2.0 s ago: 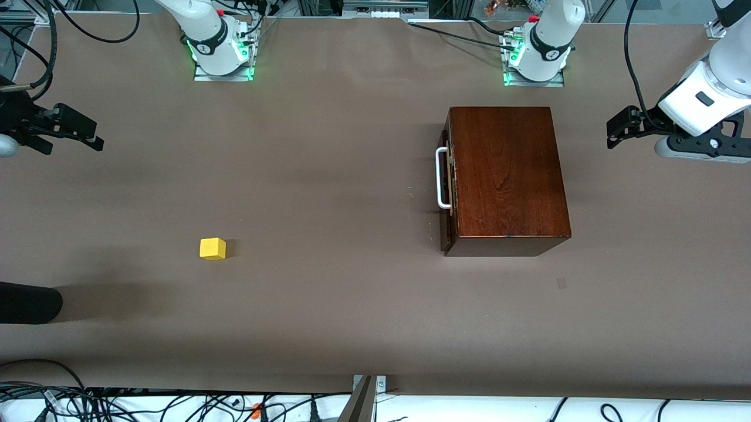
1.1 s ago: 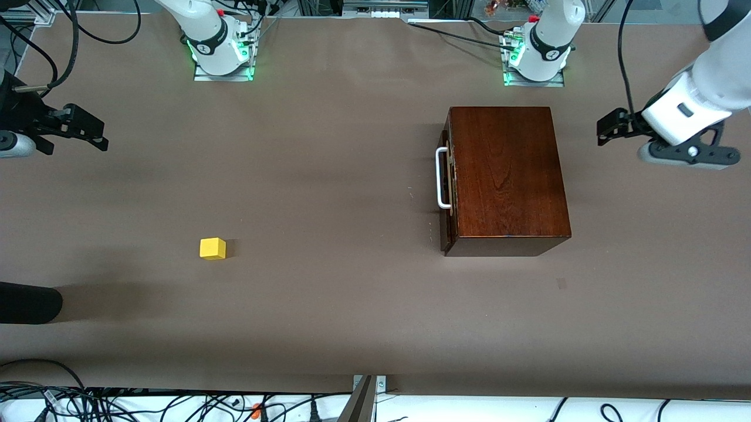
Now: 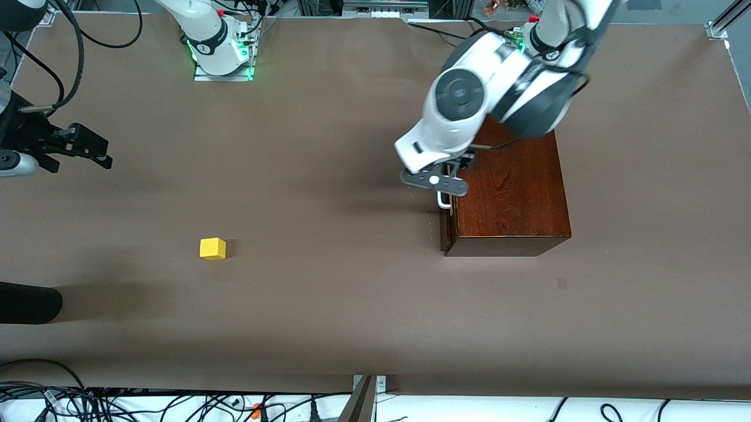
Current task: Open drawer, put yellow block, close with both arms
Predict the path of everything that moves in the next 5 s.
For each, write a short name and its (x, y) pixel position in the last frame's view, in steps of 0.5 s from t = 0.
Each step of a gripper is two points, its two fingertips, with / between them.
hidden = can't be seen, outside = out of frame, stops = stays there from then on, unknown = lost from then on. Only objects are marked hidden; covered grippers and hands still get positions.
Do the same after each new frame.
yellow block: (212, 249) (212, 249) (212, 249) (212, 249) (212, 249) (209, 249) (205, 251) (194, 252) (183, 248) (206, 239) (257, 226)
wooden drawer with white handle: (495, 179) (495, 179) (495, 179) (495, 179) (494, 179) (487, 179) (477, 179) (466, 179) (462, 179) stops
robot's left gripper: (418, 158)/(455, 167) (409, 168)/(442, 176) (412, 166)/(444, 172) (411, 168)/(441, 174) (411, 170)/(442, 176) (405, 174)/(436, 180) (390, 175)/(421, 180) (375, 175)/(407, 181) (374, 175)/(406, 180) (368, 175)/(400, 180) (388, 156)/(425, 159)
robot's right gripper: (59, 168)/(107, 164) (87, 193)/(130, 191) (133, 232)/(171, 230) (174, 251)/(207, 249) (184, 250)/(215, 250) (190, 249)/(217, 250) (196, 250)/(214, 250) (180, 256)/(200, 254) (166, 248)/(188, 245) (177, 249)/(199, 243) (204, 244)/(226, 237)

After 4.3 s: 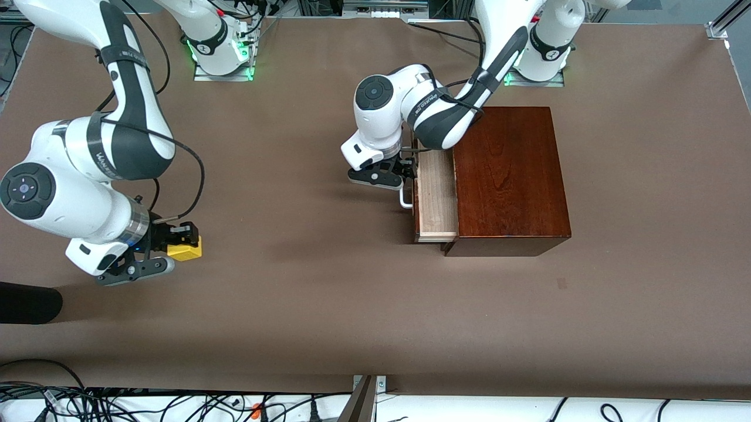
yellow block: (184, 245) (235, 232) (287, 218) (337, 204) (379, 184) (421, 165) (429, 162) stops
robot's left gripper: (371, 174)/(403, 179) (375, 167)/(409, 171) (435, 159)/(478, 160) (560, 178)/(607, 185) (598, 173)/(647, 176) (610, 161)/(658, 166) (619, 161)/(667, 166) (623, 161)/(671, 165) (623, 160)/(671, 164) (622, 159)/(670, 164) (608, 154)/(654, 164)
robot's right gripper: (170, 248)/(193, 243) (192, 247)/(215, 240) (240, 235)/(261, 225) (325, 207)/(342, 193) (391, 181)/(402, 163) (425, 171)/(430, 154) (431, 167)/(432, 150) (428, 172)/(428, 156) (428, 179)/(429, 152) (404, 167)/(412, 136) (253, 194)/(289, 164)

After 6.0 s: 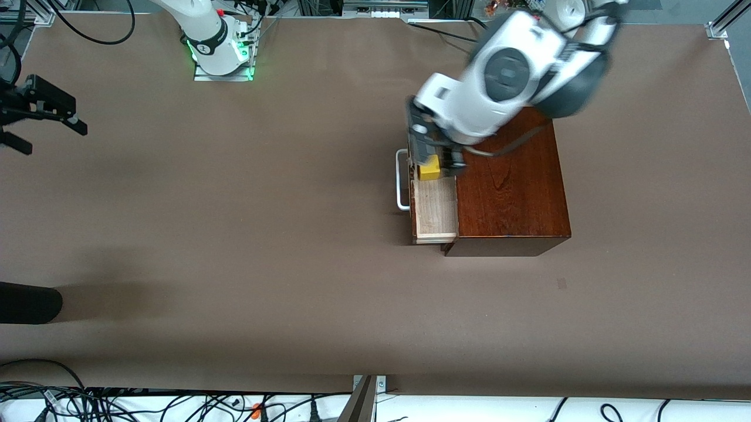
wooden drawer with white handle: (456, 179) (456, 179) (456, 179) (459, 179) (474, 179) (485, 179) (491, 179) stops
robot's left gripper: (436, 130)/(444, 167) (389, 152)/(384, 185) (388, 161)/(380, 191) (393, 164)/(385, 194) (407, 165)/(400, 195) (422, 172)/(418, 204) (426, 175)/(422, 206) (427, 175)/(423, 207) (430, 175)/(426, 207) (428, 175)/(425, 208) (429, 136)/(444, 171)
robot's right gripper: (33, 149)/(84, 132) (49, 112)/(97, 103) (49, 119)/(98, 113) (40, 132)/(91, 125) (40, 137)/(90, 130) (45, 143)/(95, 136) (51, 154)/(100, 147) stops

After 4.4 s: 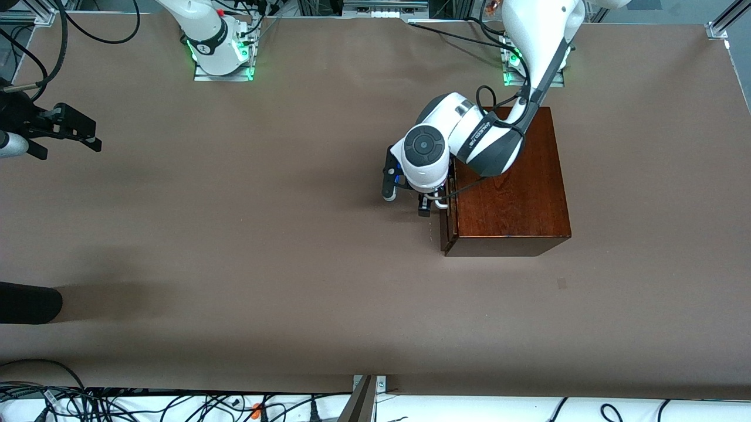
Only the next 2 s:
robot's left gripper: (429, 175)/(426, 207) (424, 142)/(436, 177) (506, 139)/(542, 165) (588, 164)/(637, 171) (609, 154)/(656, 153)

